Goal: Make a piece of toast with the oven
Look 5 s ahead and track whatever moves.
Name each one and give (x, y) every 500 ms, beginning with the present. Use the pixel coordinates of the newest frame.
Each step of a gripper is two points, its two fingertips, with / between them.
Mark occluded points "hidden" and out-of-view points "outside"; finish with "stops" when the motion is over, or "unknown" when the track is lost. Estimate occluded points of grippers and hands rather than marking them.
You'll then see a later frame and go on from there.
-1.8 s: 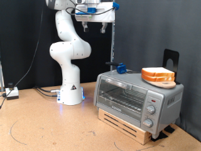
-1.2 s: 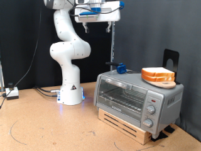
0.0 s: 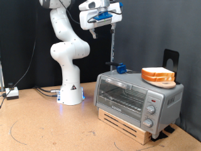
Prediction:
glass oven door with handle: (120, 98) (120, 98) (120, 98) (120, 98) (120, 98) (120, 98) (119, 99) (117, 100) (115, 103) (113, 105) (112, 107)
gripper: (97, 38)/(111, 34) (97, 51)/(111, 46) (99, 58)/(112, 50) (100, 61)/(112, 52) (99, 72)/(111, 64) (98, 77)/(110, 69) (97, 87)/(109, 79) (92, 90)/(105, 82) (87, 96)/(101, 89) (84, 104)/(99, 97) (84, 105)/(99, 98)

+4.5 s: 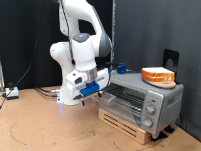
glass oven door with handle: (113, 105) (112, 107) (111, 111) (109, 114) (108, 120) (105, 126) stops
gripper: (84, 104)/(99, 97) (84, 105)/(99, 98) (79, 112)/(95, 106) (80, 121)/(97, 115) (77, 133)/(95, 127) (71, 137)/(89, 133) (61, 132)/(80, 127) (71, 126)/(87, 117) (81, 110)/(95, 98) (78, 94)/(91, 82) (87, 86)/(96, 72)

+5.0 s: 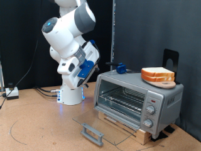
gripper: (87, 86)/(96, 72) (97, 69)/(100, 56) (101, 54)/(102, 42) (113, 43)/(108, 37) (117, 34)/(108, 30) (115, 39)/(108, 35) (112, 48)/(107, 44) (116, 54)/(110, 50) (118, 58)/(113, 54) (118, 64)/(113, 60) (121, 68)/(116, 64)

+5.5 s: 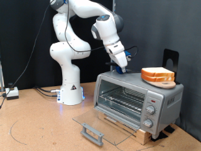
spatula with blue grip block: (122, 69) (123, 69) (124, 65) (120, 61) (115, 58) (109, 58) (103, 59) (97, 60) (102, 63) (110, 65) (117, 66)
gripper: (123, 71)/(119, 67) (124, 71)/(121, 68) (124, 68)/(122, 66) (122, 59)/(120, 57) (116, 59)/(114, 58) (101, 59)/(101, 57) (93, 60)/(93, 58) (95, 62)/(95, 60) (99, 65)/(99, 63) (108, 66)/(108, 64) (116, 67)/(115, 65)

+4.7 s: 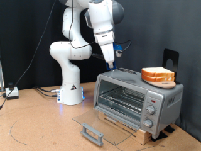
spatula with blue grip block: (113, 65) (119, 66) (121, 66) (124, 66) (128, 67) (133, 70) (136, 68) (137, 65) (133, 64) (122, 64) (108, 64)
slice of white bread: (158, 72) (158, 72) (158, 72) (158, 72) (158, 72) (159, 72) (158, 69) (158, 65) (153, 63) (142, 64) (129, 64)
gripper: (112, 67)/(111, 64) (117, 68)/(116, 65) (119, 68)/(118, 65) (121, 67)/(120, 65) (125, 69)/(123, 66) (132, 71)/(130, 68) (137, 74)/(134, 70) (140, 69)/(138, 66) (136, 65)/(134, 62) (125, 66)/(124, 63) (106, 66)/(106, 63)

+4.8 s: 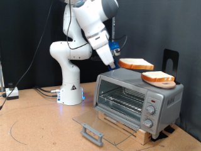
spatula with blue grip block: (115, 64) (98, 64) (92, 67) (80, 82) (72, 95) (73, 98) (79, 98) (90, 97) (99, 96) (100, 94) (95, 91)
slice of white bread: (136, 64) (120, 63) (113, 65) (101, 81) (93, 93) (93, 96) (98, 96) (107, 95) (114, 96) (115, 95) (110, 94)
gripper: (114, 67)/(113, 63) (97, 66)/(96, 63) (92, 69)/(90, 67) (77, 85)/(75, 81) (70, 98)/(69, 94) (71, 100)/(69, 96) (76, 101)/(73, 97) (89, 100)/(85, 96) (102, 98)/(97, 95) (102, 96)/(96, 94) (95, 92)/(89, 90)

